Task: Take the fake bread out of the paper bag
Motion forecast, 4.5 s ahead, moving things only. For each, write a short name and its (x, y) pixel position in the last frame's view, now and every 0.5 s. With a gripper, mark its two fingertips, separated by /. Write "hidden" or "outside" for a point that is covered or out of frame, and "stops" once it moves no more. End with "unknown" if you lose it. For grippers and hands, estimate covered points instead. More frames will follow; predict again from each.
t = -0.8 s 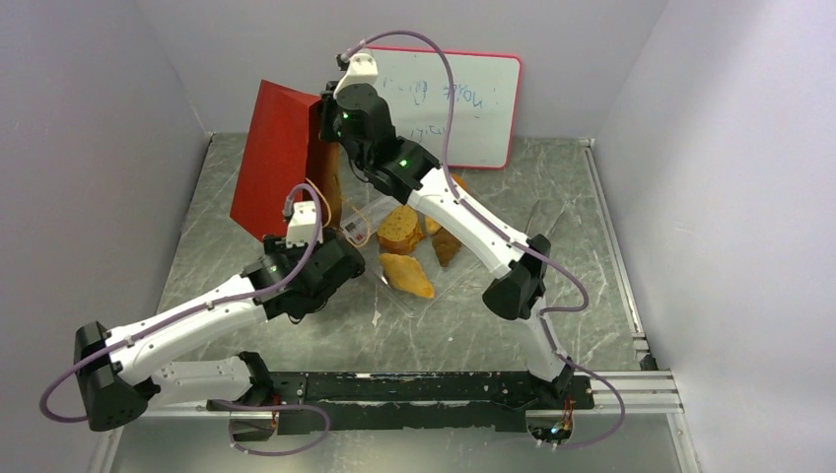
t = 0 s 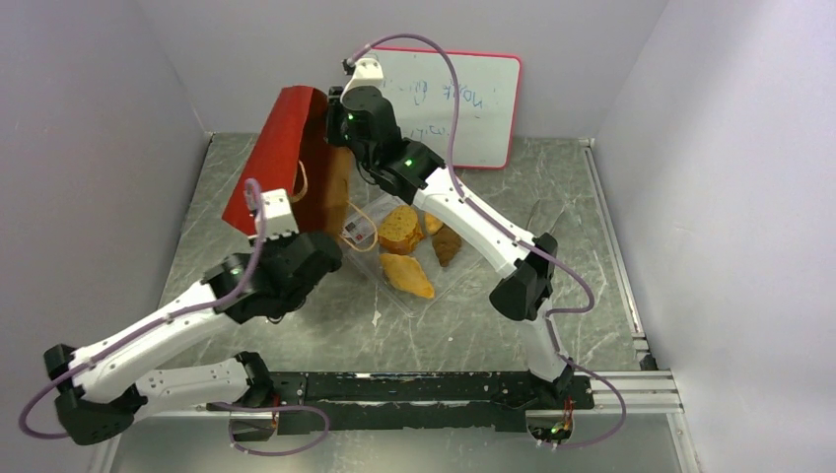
red paper bag: (290, 166) (302, 220) (306, 235) (306, 235) (303, 234) (294, 231) (288, 230) (284, 230) stops
robot's left gripper: (287, 241)/(290, 241) (275, 212)/(277, 210) (273, 218)/(275, 217) (283, 210)/(285, 209) (292, 206)/(294, 205) (291, 202)/(293, 201) (282, 200)/(284, 200) (279, 197)/(281, 196) (255, 188)/(274, 180) (238, 157)/(267, 147)
robot's right gripper: (324, 115)/(332, 115) (330, 125)/(351, 122) (356, 144)/(376, 141) (359, 214)/(374, 212) (341, 255)/(353, 253) (325, 260)/(336, 258) (322, 248)/(334, 247) (320, 241)/(332, 239) (335, 246)/(350, 243) (371, 217)/(407, 212)

